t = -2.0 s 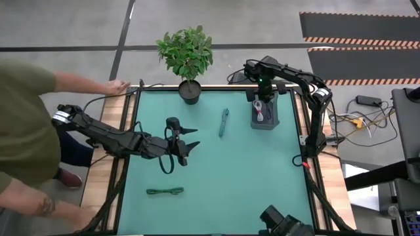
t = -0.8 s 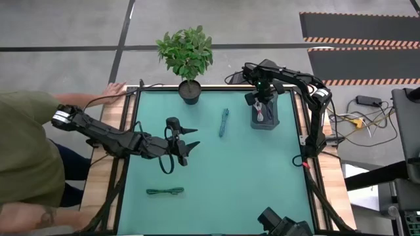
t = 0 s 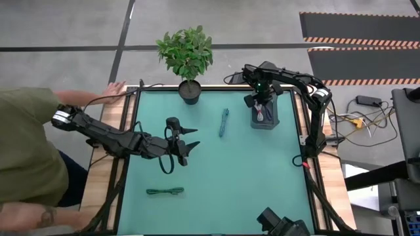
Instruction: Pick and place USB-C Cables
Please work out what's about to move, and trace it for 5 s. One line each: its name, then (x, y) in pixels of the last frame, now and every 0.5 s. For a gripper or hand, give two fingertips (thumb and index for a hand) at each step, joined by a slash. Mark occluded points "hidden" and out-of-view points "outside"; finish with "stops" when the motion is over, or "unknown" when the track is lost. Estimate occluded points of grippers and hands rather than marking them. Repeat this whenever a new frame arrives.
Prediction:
green cable: (165, 191) (165, 191) (165, 191) (165, 191) (165, 191) (165, 191) (165, 191) (165, 191) (165, 190) (165, 189) (175, 184)
robot's left gripper: (198, 130)/(200, 140) (198, 130)/(200, 140) (198, 130)/(200, 140) (197, 130)/(200, 141) (196, 132)/(199, 142) (190, 144)/(192, 154) (178, 174)/(178, 184) (172, 187)/(171, 197) (169, 188)/(168, 197) (169, 191)/(169, 192) (172, 189)/(172, 189)
robot's right gripper: (262, 105)/(263, 104) (262, 105)/(263, 105) (260, 105)/(264, 103) (260, 101)/(264, 99) (240, 100)/(243, 98) (229, 119)/(230, 117) (223, 132)/(224, 130) (222, 137)/(223, 135) stops

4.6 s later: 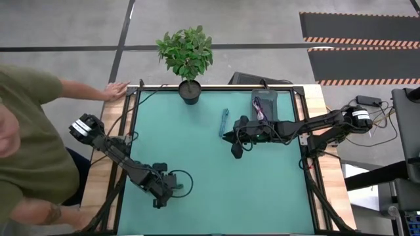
green cable: (165, 189) (177, 183) (187, 177) (193, 172) (197, 167) (200, 162) (203, 158) (207, 157) (220, 152) (239, 143) (256, 122)
robot's left gripper: (169, 192)/(169, 192) (174, 186)/(174, 186) (193, 179)/(193, 180) (198, 173)/(198, 173) (201, 160)/(201, 161) (203, 155)/(203, 156) (203, 155)/(203, 155) (202, 150)/(203, 159) (196, 146)/(197, 159) (193, 143)/(195, 155) (192, 138)/(194, 150)
robot's right gripper: (222, 137)/(223, 136) (222, 141)/(222, 139) (215, 152)/(215, 149) (207, 158)/(207, 152) (205, 165)/(204, 154) (201, 161)/(201, 153) (200, 157)/(200, 156) (200, 159)/(200, 158) (204, 154)/(204, 154) (226, 141)/(226, 141) (249, 111)/(250, 111)

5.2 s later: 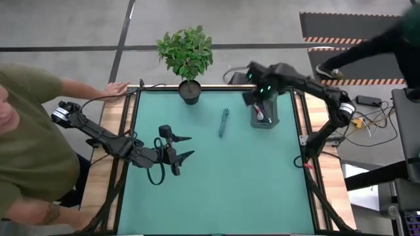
hand on the left: (96, 212)/(98, 222) (96, 212)/(98, 222) (96, 212)/(98, 222) (96, 212)/(98, 222) (96, 212)/(98, 222) (95, 212)/(98, 222) (84, 204)/(88, 212) (52, 151)/(58, 157) (55, 123)/(59, 129) (67, 93)/(69, 100) (58, 56)/(57, 62)
hand on the right: (117, 99)/(127, 88) (117, 99)/(127, 88) (117, 99)/(127, 88) (117, 99)/(127, 88) (117, 99)/(127, 87) (117, 99)/(127, 88) (109, 95)/(119, 86) (73, 77)/(78, 78) (89, 73)/(96, 75) (115, 66)/(124, 69) (135, 48)/(142, 53)
robot's left gripper: (192, 138)/(194, 150) (191, 138)/(194, 150) (191, 138)/(194, 150) (191, 138)/(194, 150) (191, 138)/(194, 150) (191, 138)/(194, 150) (191, 138)/(194, 150) (191, 138)/(194, 150) (191, 138)/(194, 150) (191, 138)/(194, 150) (201, 127)/(206, 137)
robot's right gripper: (257, 100)/(258, 99) (265, 95)/(266, 95) (268, 97)/(269, 97) (267, 100)/(268, 100) (268, 101)/(269, 101) (267, 100)/(271, 100) (261, 101)/(266, 101) (239, 104)/(244, 104) (229, 110)/(233, 108) (236, 115)/(239, 112) (240, 120)/(241, 117)

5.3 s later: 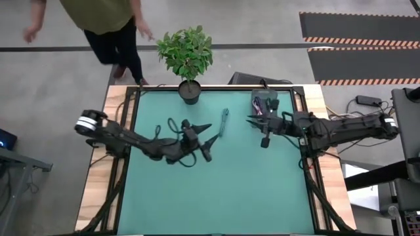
light blue cable: (224, 123) (224, 123) (224, 123) (223, 122) (225, 120) (225, 132) (223, 142) (222, 146) (222, 142) (223, 139) (220, 136)
hand on the left: (35, 37)/(30, 43) (51, 24)/(49, 29) (68, 10)/(68, 16) (96, 8)/(98, 14) outside (54, 43)/(55, 50) (50, 55)/(50, 61) (43, 75)/(41, 79) (48, 120)/(49, 126) (52, 166)/(58, 172) (51, 148)/(56, 152)
hand on the right: (142, 35)/(151, 40) (134, 28)/(142, 35) (125, 21)/(133, 29) (125, 17)/(131, 23) (147, 20)/(152, 25) (118, 45)/(120, 52) (86, 76)/(87, 82) (77, 102)/(81, 107) (93, 95)/(101, 95) (108, 89)/(120, 84) (102, 92)/(113, 90)
robot's left gripper: (212, 124)/(219, 133) (223, 122)/(230, 129) (221, 127)/(227, 132) (219, 128)/(224, 132) (223, 130)/(224, 130) (217, 129)/(217, 130) (211, 150)/(211, 151) (211, 148)/(211, 149) (212, 138)/(212, 138) (214, 140)/(214, 140) (215, 139)/(217, 147)
robot's right gripper: (247, 119)/(248, 117) (251, 119)/(251, 117) (249, 119)/(250, 117) (248, 119)/(249, 117) (248, 120)/(248, 118) (248, 122)/(248, 119) (241, 138)/(241, 138) (227, 145)/(225, 137) (226, 143)/(224, 133) (224, 139)/(224, 138) (218, 134)/(217, 133)

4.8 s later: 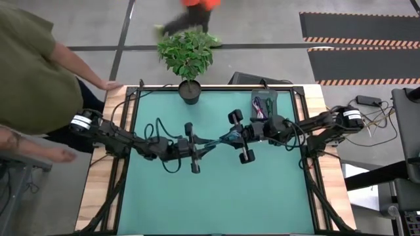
light blue cable: (222, 140) (217, 132) (254, 120) (259, 114) (264, 108) stops
hand on the left: (70, 153)/(76, 157) (22, 140)/(27, 146) outside (10, 78)/(15, 83) (11, 73)/(16, 77) (8, 71)/(12, 75) outside (43, 35)/(48, 43) (47, 41)/(50, 48) (62, 44)/(61, 54) (56, 38)/(55, 48)
hand on the right: (110, 90)/(122, 86) (90, 94)/(100, 97) (52, 107)/(60, 115) (32, 81)/(38, 91) (48, 60)/(55, 66) (68, 30)/(74, 35) (75, 3)/(80, 7) (77, 6)/(81, 10) (81, 9)/(88, 14) (82, 18)/(93, 22) (86, 18)/(98, 23)
robot's right gripper: (222, 138)/(222, 138) (212, 128)/(212, 127) (233, 116)/(233, 116) (252, 112)/(252, 112) (261, 97)/(261, 97) (263, 97)/(264, 97) (264, 98)/(264, 98) (266, 97)/(267, 96) (265, 99)/(265, 99) (264, 103)/(264, 103) (263, 104)/(265, 104)

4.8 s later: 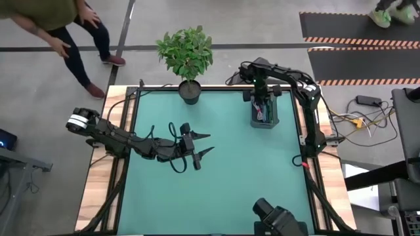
hand on the left: (70, 46)/(68, 57) (34, 25)/(35, 34) (12, 13)/(14, 20) outside outside outside outside outside outside outside outside
hand on the right: (83, 23)/(96, 28) (91, 11)/(101, 16) (87, 10)/(96, 16) (73, 21)/(83, 28) (69, 27)/(79, 35) (74, 23)/(84, 28) outside outside outside outside outside
robot's left gripper: (211, 136)/(214, 146) (211, 136)/(214, 146) (211, 136)/(214, 146) (203, 142)/(205, 153) (177, 149)/(177, 158) (164, 131)/(164, 131) (164, 134)/(164, 134) (165, 136)/(165, 136) (167, 137)/(167, 137) stops
robot's right gripper: (263, 104)/(264, 104) (262, 105)/(267, 104) (262, 102)/(267, 101) (232, 133)/(233, 130) (241, 155)/(241, 155) (257, 138)/(257, 138) (264, 133)/(264, 133) (267, 140)/(267, 140) stops

